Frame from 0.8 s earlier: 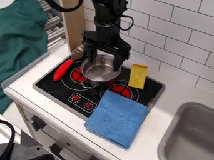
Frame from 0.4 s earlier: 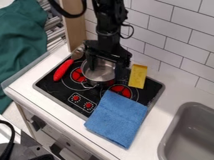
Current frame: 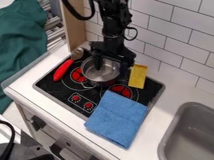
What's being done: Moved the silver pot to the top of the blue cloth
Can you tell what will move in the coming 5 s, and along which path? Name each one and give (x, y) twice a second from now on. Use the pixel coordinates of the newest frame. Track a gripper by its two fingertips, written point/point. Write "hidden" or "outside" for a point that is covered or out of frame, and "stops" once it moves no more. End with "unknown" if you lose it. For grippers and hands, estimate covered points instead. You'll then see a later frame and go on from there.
silver pot: (101, 71) (101, 71) (100, 70) (98, 67) (95, 60) (90, 68) (105, 96) (114, 110) (110, 110) (108, 109) (108, 109)
black robot gripper: (98, 70)/(122, 78) (100, 73)/(123, 81) (105, 77)/(122, 83) (111, 76)/(116, 79) (109, 69)/(115, 72) (106, 80)/(113, 84) (121, 111)/(128, 116) (129, 125)/(135, 130) (123, 123)/(130, 127) (120, 109)/(132, 116) (119, 92)/(139, 101)

